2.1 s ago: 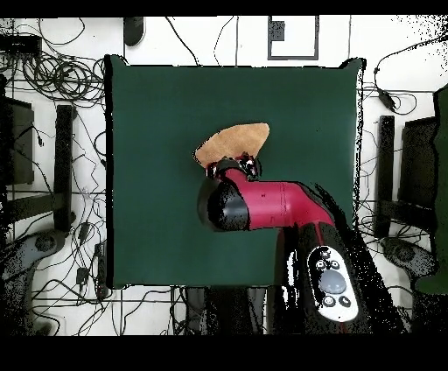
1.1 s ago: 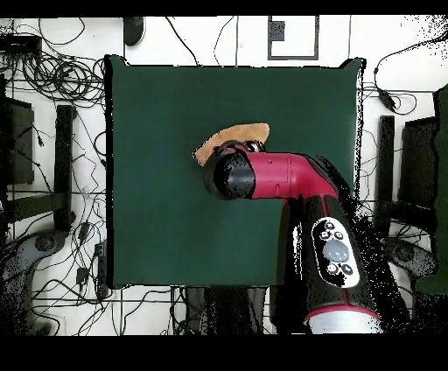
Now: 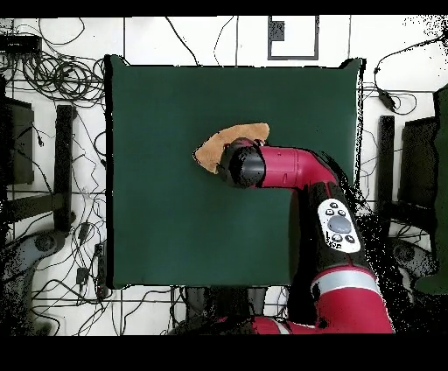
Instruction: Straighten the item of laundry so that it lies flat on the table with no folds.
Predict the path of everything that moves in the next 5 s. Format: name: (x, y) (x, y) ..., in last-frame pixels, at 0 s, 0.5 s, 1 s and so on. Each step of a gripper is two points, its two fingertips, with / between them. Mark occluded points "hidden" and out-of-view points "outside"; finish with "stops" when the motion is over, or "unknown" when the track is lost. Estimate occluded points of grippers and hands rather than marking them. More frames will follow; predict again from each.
tan towel: (234, 151) (234, 150) (234, 148) (234, 148) (234, 149) (235, 153) (235, 154) (236, 158) (237, 166) (235, 178) (234, 183)
gripper: (240, 146)/(254, 144) (243, 145)/(256, 144) (241, 142)/(254, 142) (247, 141)/(247, 141) (246, 142)/(246, 142) (243, 148)/(243, 148) (245, 148)/(245, 148) (246, 155)/(246, 155) (249, 166)/(249, 166) (246, 187)/(246, 187) (244, 193)/(245, 193)

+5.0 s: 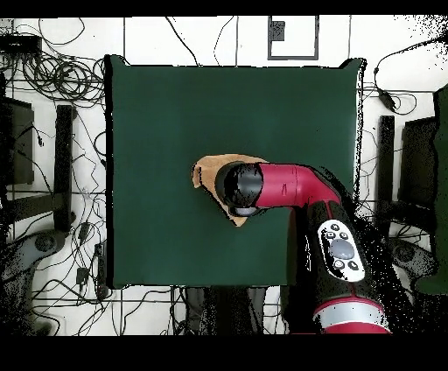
tan towel: (234, 183) (234, 183) (234, 183) (234, 183) (234, 183) (234, 183) (234, 182) (234, 180) (234, 179) (232, 177) (230, 174)
gripper: (242, 194)/(246, 193) (238, 193)/(252, 191) (237, 197)/(251, 195) (247, 203)/(261, 201) (270, 206)/(284, 204) (279, 200)/(293, 197) (274, 189)/(287, 184) (267, 180)/(280, 174) (261, 182)/(272, 174) (254, 186)/(265, 178) (253, 191)/(263, 183)

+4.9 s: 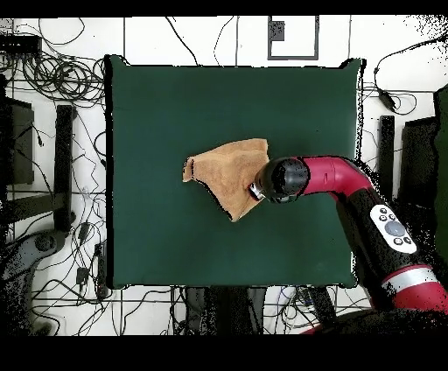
gripper: (253, 191)/(263, 183) (260, 188)/(260, 188) (271, 191)/(271, 191) (287, 208)/(287, 208) (283, 203)/(283, 203) (279, 185)/(279, 185) (266, 187)/(268, 186) (257, 190)/(268, 184) (247, 190)/(257, 184) (246, 190)/(257, 184) (248, 186)/(248, 186)

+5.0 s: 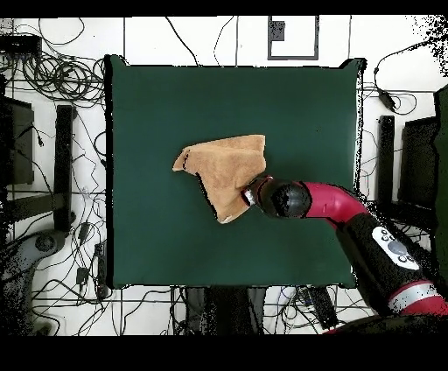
tan towel: (225, 172) (224, 174) (226, 176) (229, 180) (234, 185) stops
gripper: (249, 186)/(249, 186) (243, 190)/(243, 190) (249, 203)/(249, 203) (266, 220)/(266, 220) (275, 228)/(275, 228) (276, 230)/(276, 230) (272, 232)/(279, 228) (279, 234)/(290, 226) (286, 222)/(297, 215) (278, 203)/(291, 197) (258, 193)/(271, 188)

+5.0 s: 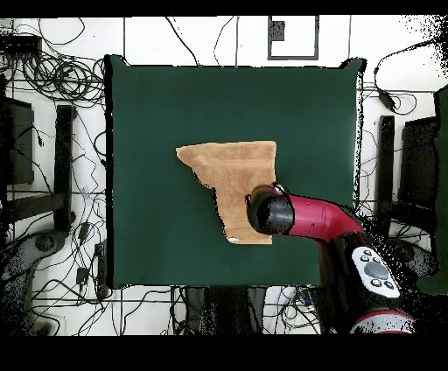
tan towel: (237, 186) (237, 186) (237, 184) (237, 183) (237, 183) (238, 183) (249, 178) (268, 171) (282, 166) stops
gripper: (258, 193)/(271, 188) (250, 180)/(262, 175) (245, 165)/(257, 161) (245, 165)/(257, 161) (245, 165)/(257, 159) (246, 164)/(257, 158) (253, 162)/(264, 156) (292, 150)/(304, 143) (306, 147)/(318, 141) (306, 155)/(319, 149) (305, 161)/(317, 155)

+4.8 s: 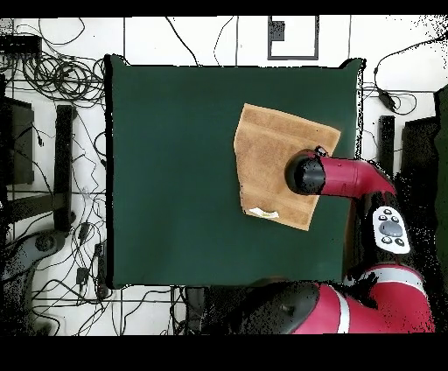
tan towel: (282, 166) (282, 166) (283, 166) (284, 165) (291, 164) (300, 163) (307, 163) stops
gripper: (306, 159)/(318, 153) (306, 161)/(318, 154) (307, 159)/(318, 151) (308, 158)/(318, 149) (314, 158)/(324, 149) (329, 159)/(338, 150) (338, 159)/(348, 150) (347, 162)/(357, 153) (346, 163)/(357, 154) (348, 166)/(360, 157) (335, 159)/(348, 152)

